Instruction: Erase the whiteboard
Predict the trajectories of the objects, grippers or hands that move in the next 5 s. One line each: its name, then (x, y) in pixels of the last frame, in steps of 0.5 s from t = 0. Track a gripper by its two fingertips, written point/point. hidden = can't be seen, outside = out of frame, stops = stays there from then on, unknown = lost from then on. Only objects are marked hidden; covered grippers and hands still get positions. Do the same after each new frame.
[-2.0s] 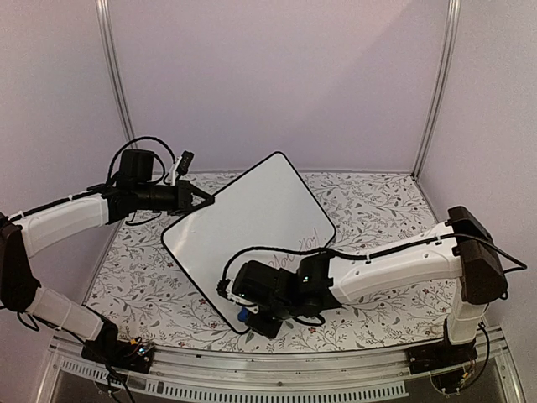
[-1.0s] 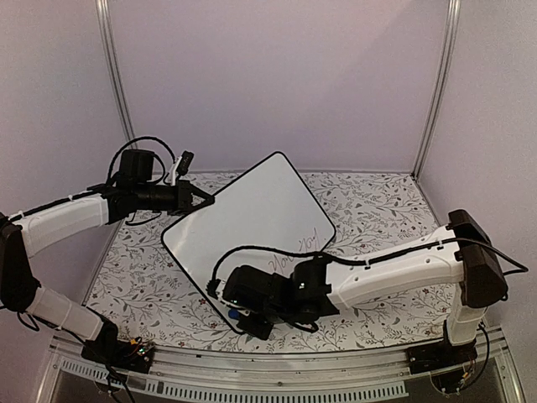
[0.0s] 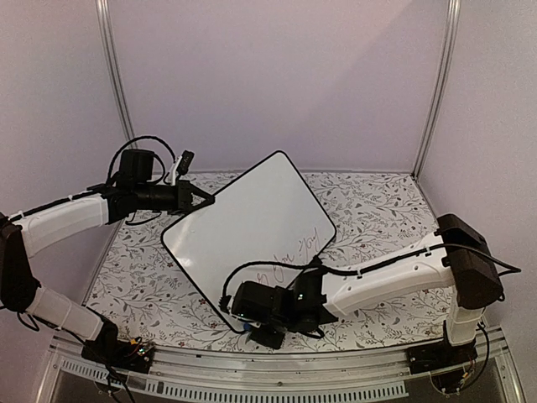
blue eraser: (256, 332) (263, 327) (235, 272) (231, 284) (238, 295) (243, 303) (252, 312) (253, 303) (242, 281) (240, 282) (244, 291)
robot's right gripper: (258, 328)/(260, 322) (266, 320)/(268, 315) (235, 270)/(239, 265) (232, 283)/(235, 278) (237, 294)/(240, 289) (243, 303)/(246, 298) (253, 312)/(257, 307) (259, 312)/(262, 307) (238, 271)/(242, 266) (239, 282)/(242, 277) (244, 291)/(247, 286)

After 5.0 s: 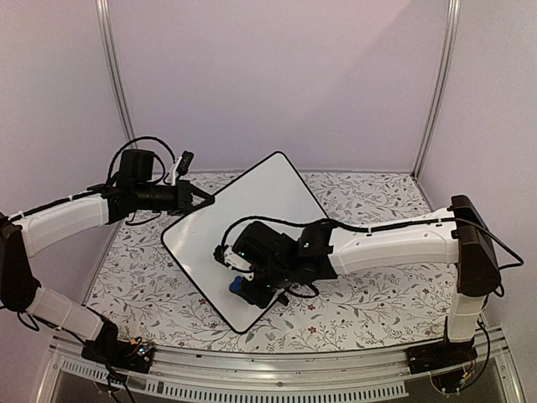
blue eraser: (243, 290) (249, 297) (255, 302) (261, 304) (251, 281) (245, 272) (251, 285) (261, 299) (261, 292) (252, 273) (255, 277)
robot's right gripper: (244, 291)/(247, 286) (248, 296)/(251, 292) (256, 304)/(260, 299) (264, 309)/(267, 304) (244, 271)/(248, 266) (243, 275)/(247, 270) (251, 287)/(255, 283) (263, 301)/(266, 296) (268, 301)/(271, 297) (250, 268)/(254, 263) (255, 278)/(258, 274)

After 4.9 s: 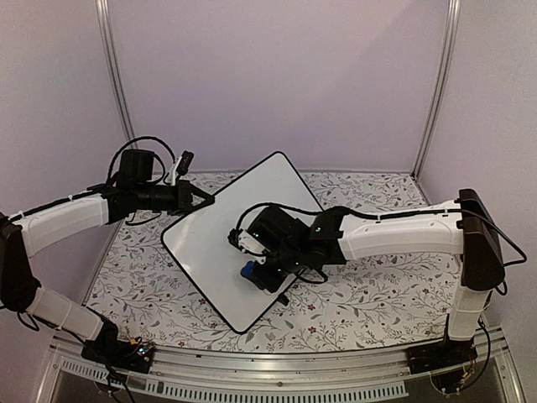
blue eraser: (254, 275) (261, 287) (274, 300) (270, 288) (266, 277) (268, 278) (278, 291) (280, 295) (278, 294) (276, 292) (278, 296)
robot's right gripper: (254, 278)/(258, 273) (262, 288)/(266, 283) (276, 300)/(279, 296) (260, 276)/(264, 272) (261, 266)/(265, 262) (269, 281)/(272, 277) (278, 294)/(282, 290) (278, 290)/(281, 286) (259, 274)/(263, 269) (274, 291)/(277, 286) (280, 302)/(283, 297)

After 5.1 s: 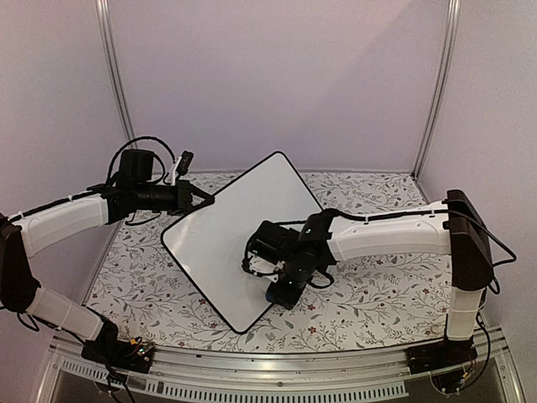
blue eraser: (279, 297) (257, 274) (257, 283) (255, 285) (252, 286) (255, 289) (271, 294) (274, 290) (270, 283) (271, 265) (269, 250)
robot's right gripper: (279, 298)/(282, 293) (256, 276)/(260, 271) (263, 292)/(266, 287) (272, 299)/(274, 294) (242, 276)/(245, 271) (260, 291)/(263, 285) (282, 297)/(285, 292) (274, 282)/(277, 277) (272, 281)/(275, 276) (269, 259)/(273, 255) (266, 251)/(270, 248)

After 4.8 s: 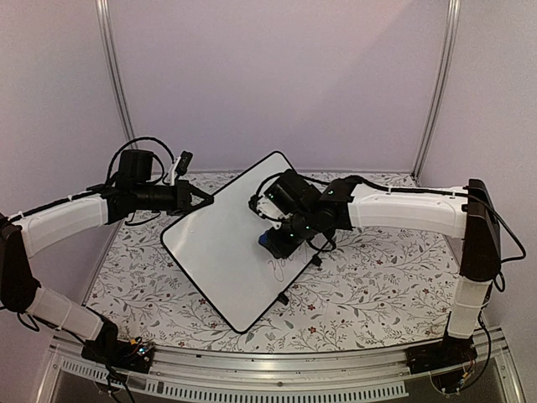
blue eraser: (271, 245) (268, 255) (271, 263) (276, 271) (279, 273) (277, 266) (275, 258) (276, 248) (280, 256) (284, 268) (290, 277)
robot's right gripper: (270, 246)/(273, 243) (266, 255)/(270, 252) (268, 263)/(272, 260) (274, 271)/(278, 268) (284, 282)/(287, 279) (293, 290)/(297, 287) (285, 272)/(288, 269) (276, 245)/(280, 242) (279, 260)/(283, 257) (282, 272)/(286, 268) (291, 281)/(294, 278)

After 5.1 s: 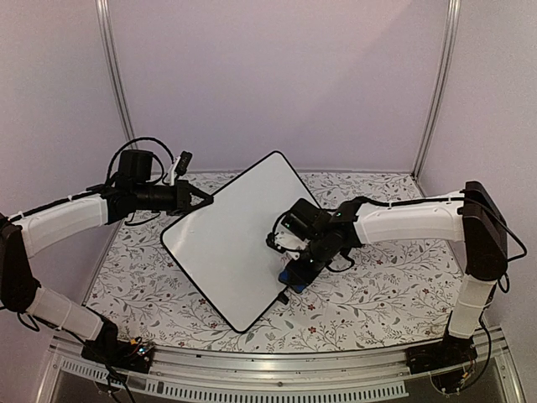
blue eraser: (292, 280) (277, 246) (280, 253) (283, 258) (288, 266) (291, 270) (293, 270) (287, 251) (288, 251) (293, 258) (300, 268)
robot's right gripper: (291, 281)/(294, 277) (277, 246)/(281, 243) (280, 253)/(284, 250) (284, 260)/(288, 257) (289, 268)/(292, 265) (294, 276)/(297, 272) (296, 276)/(299, 273) (285, 243)/(289, 240) (287, 251)/(291, 248) (293, 260)/(296, 257) (298, 269)/(302, 266)

